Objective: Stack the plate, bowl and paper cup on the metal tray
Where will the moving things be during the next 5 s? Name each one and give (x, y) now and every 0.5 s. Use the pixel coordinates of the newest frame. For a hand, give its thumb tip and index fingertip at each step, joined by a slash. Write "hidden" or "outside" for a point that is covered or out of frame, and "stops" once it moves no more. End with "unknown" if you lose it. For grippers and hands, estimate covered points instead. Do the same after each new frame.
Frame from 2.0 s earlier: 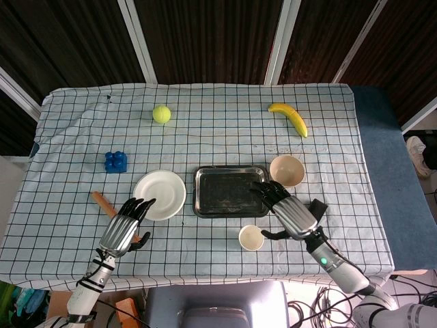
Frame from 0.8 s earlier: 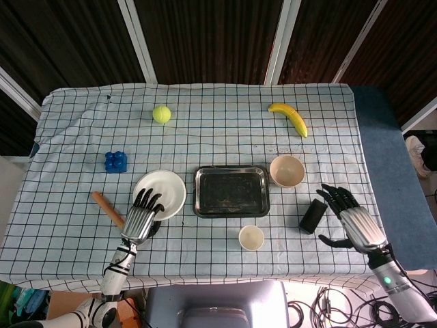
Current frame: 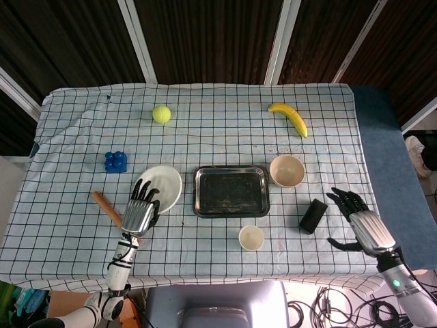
white plate: (158, 191) (159, 179) (194, 184) (214, 191) (216, 193) (220, 196) (220, 195) (218, 189) stops
left robot hand: (158, 213)/(157, 210) (161, 207)/(159, 204) (189, 214)/(189, 209) (207, 218)/(207, 212) (212, 216)/(213, 211) (216, 220)/(225, 192) (211, 218)/(224, 181) (203, 210)/(217, 174) (196, 207)/(207, 170) (185, 204)/(193, 171) (131, 210)/(137, 176)
right robot hand: (328, 238)/(326, 194) (333, 238)/(334, 193) (341, 233)/(347, 187) (368, 229)/(381, 180) (382, 224)/(402, 175) (381, 225)/(400, 176) (377, 226)/(394, 178) (378, 227)/(394, 178) (376, 228)/(392, 179) (372, 230)/(386, 181) (346, 228)/(349, 183)

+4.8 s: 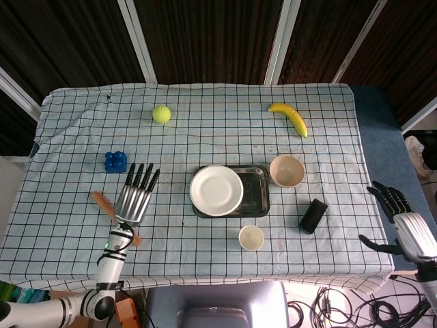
beige bowl: (287, 172) (287, 172) (287, 172) (287, 171) (288, 168) (262, 162) (218, 180) (218, 183) stops
left robot hand: (149, 204)/(159, 169) (95, 223)/(94, 189) (81, 226)/(77, 191) (68, 228)/(61, 193) (66, 228)/(58, 193) (58, 228)/(49, 193) (53, 230)/(42, 195) (53, 229)/(43, 194) (55, 227)/(45, 193) (57, 227)/(47, 192) (57, 228)/(48, 193)
right robot hand: (359, 236)/(367, 188) (319, 211)/(311, 174) (306, 199)/(303, 178) (294, 187)/(294, 181) (291, 182)/(292, 174) (264, 179)/(264, 172) (225, 195)/(221, 189) (231, 197)/(222, 181) (247, 211)/(233, 187) (267, 238)/(250, 215) (266, 252)/(253, 237)

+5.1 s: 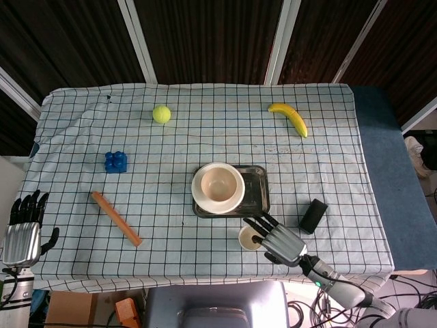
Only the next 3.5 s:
white paper cup: (251, 238) (251, 236) (233, 193) (219, 177) (218, 184) (220, 183) (224, 183) (219, 182)
left robot hand: (57, 228)/(48, 193) (55, 228)/(44, 193) (52, 228)/(42, 193) (47, 228)/(36, 193) (48, 228)/(37, 194) (50, 228)/(40, 194) (52, 229)/(42, 194) (47, 231)/(36, 196)
right robot hand: (265, 254)/(254, 241) (259, 243)/(253, 236) (240, 202)/(236, 196) (224, 188)/(219, 178) (223, 193)/(215, 179) (234, 198)/(224, 182) (243, 204)/(235, 187) (250, 206)/(235, 179)

